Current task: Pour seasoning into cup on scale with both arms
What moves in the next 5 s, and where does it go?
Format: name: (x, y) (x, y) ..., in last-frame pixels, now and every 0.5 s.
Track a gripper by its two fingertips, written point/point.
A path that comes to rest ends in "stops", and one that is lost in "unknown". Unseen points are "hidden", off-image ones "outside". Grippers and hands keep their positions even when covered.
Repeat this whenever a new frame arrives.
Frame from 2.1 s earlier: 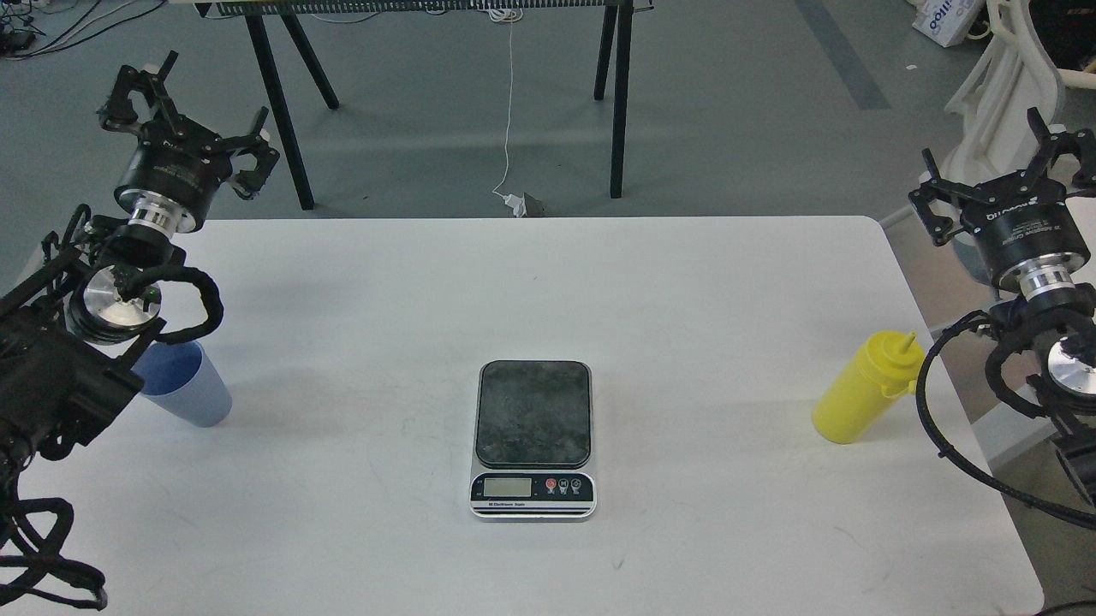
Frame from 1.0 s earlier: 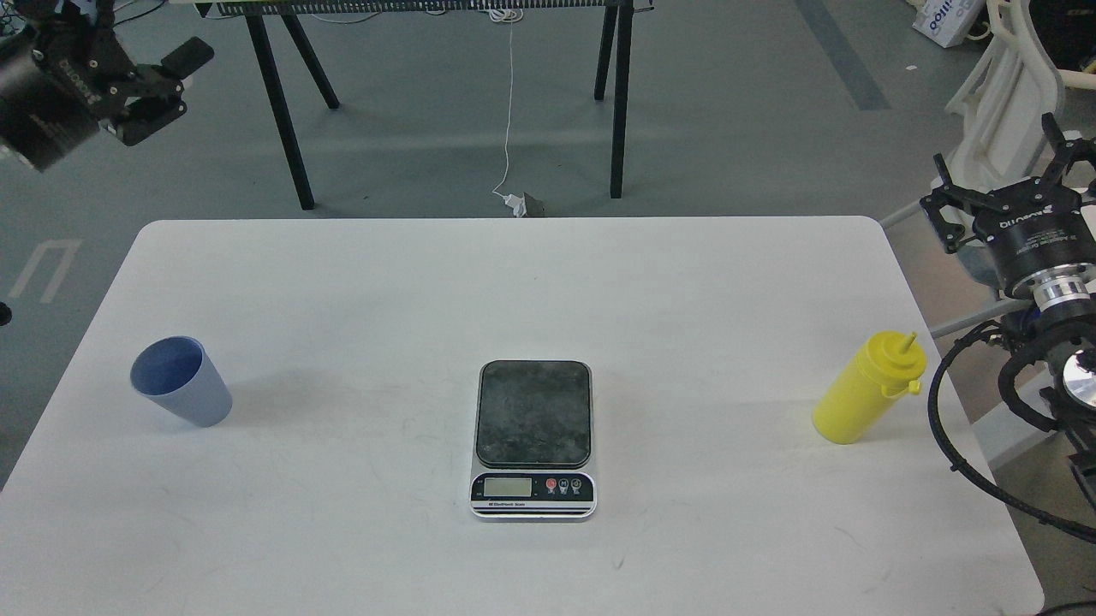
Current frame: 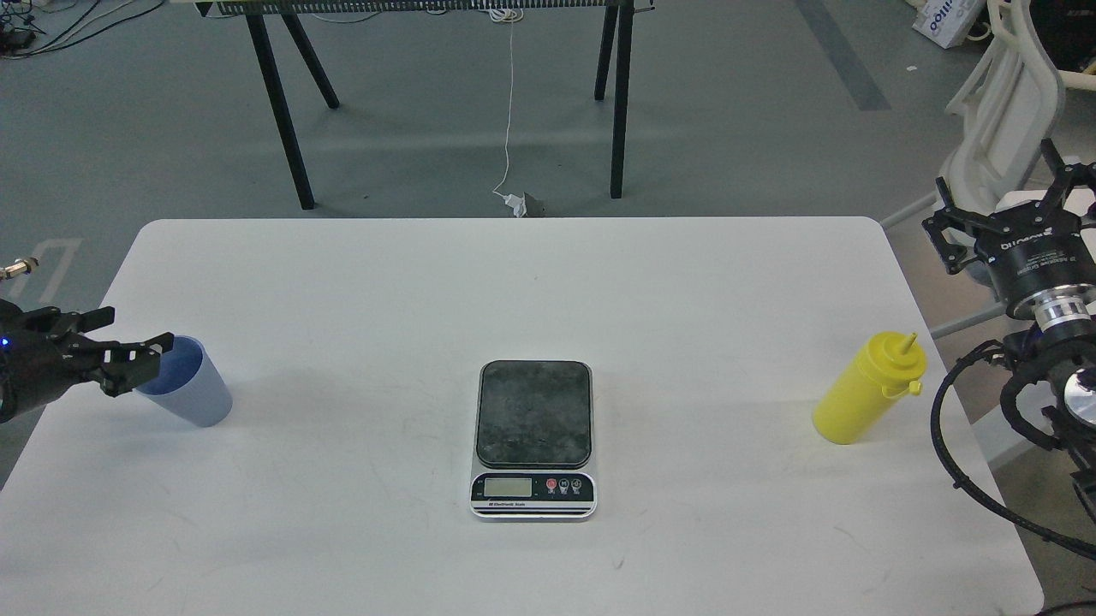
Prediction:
blue plastic cup: (181, 382) (221, 353) (274, 315) (345, 295) (443, 335) (537, 373) (534, 381) stops
robot's left gripper: (175, 345)/(123, 321) (166, 371)/(150, 365) (176, 360)/(173, 359) (338, 279)/(335, 277) (511, 327)/(509, 323) (538, 353)/(534, 345) (532, 381)/(508, 340) (578, 266)/(531, 242) outside/(477, 54) outside/(319, 37) outside/(307, 46)
robot's right gripper: (1048, 142)/(950, 176) (1057, 144)/(957, 178) (1058, 154)/(960, 188) outside/(1030, 195) outside/(1066, 200) outside/(1073, 202) outside/(1076, 202) outside/(1085, 229) outside/(1028, 391) (946, 430)/(864, 442) (931, 391)/(851, 403)

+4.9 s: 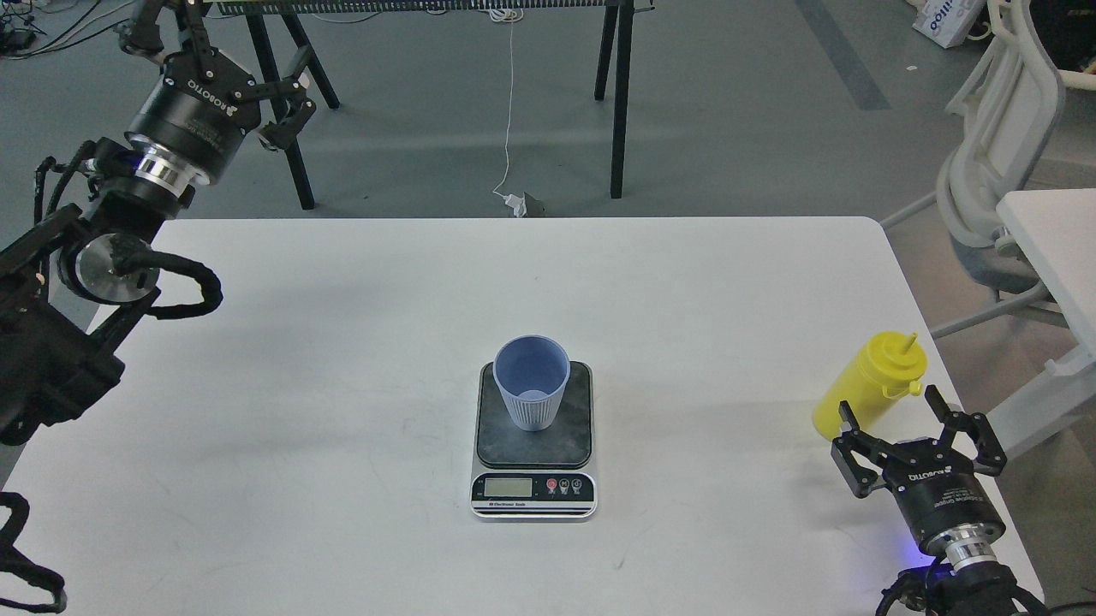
yellow squeeze bottle: (868, 388) (868, 388) (871, 381) (865, 372) (805, 286) (741, 195) (667, 132) (590, 178) (551, 201) (536, 225) (568, 200)
robot's left gripper: outside/(308, 49) outside/(301, 36) outside/(296, 36) outside/(293, 35) outside/(291, 25) outside/(259, 21) outside/(237, 59) outside/(238, 47) outside/(240, 36) outside/(238, 39) outside/(223, 34)
robot's right gripper: (931, 389)/(851, 402) (921, 390)/(844, 402) (905, 374)/(832, 388) (875, 366)/(831, 374) (889, 292)/(852, 306) (789, 130)/(763, 163) (670, 90)/(671, 123) (573, 161)/(594, 170) (526, 182)/(549, 181) (505, 237)/(527, 229) (543, 166)/(565, 169)

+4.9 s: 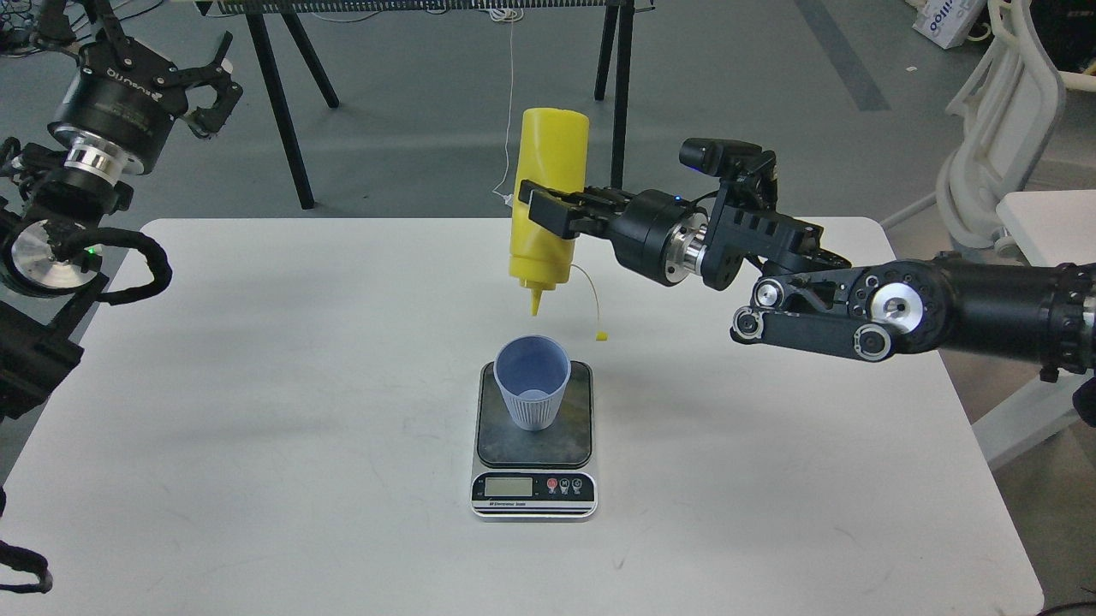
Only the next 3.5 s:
yellow squeeze bottle: (546, 202) (741, 186) (826, 257) (793, 354) (792, 407) (804, 419) stops
robot's left gripper: outside/(225, 35) outside/(225, 34) outside/(233, 49) outside/(224, 50) outside/(226, 56) outside/(225, 62) outside/(222, 54) (125, 1)/(218, 65)
robot's right gripper: (528, 184)/(551, 184) (742, 134)/(741, 163) (838, 234)/(811, 256) (784, 350)/(756, 362) (811, 403)/(763, 421) (852, 423)/(781, 448) (969, 485)/(899, 530) outside

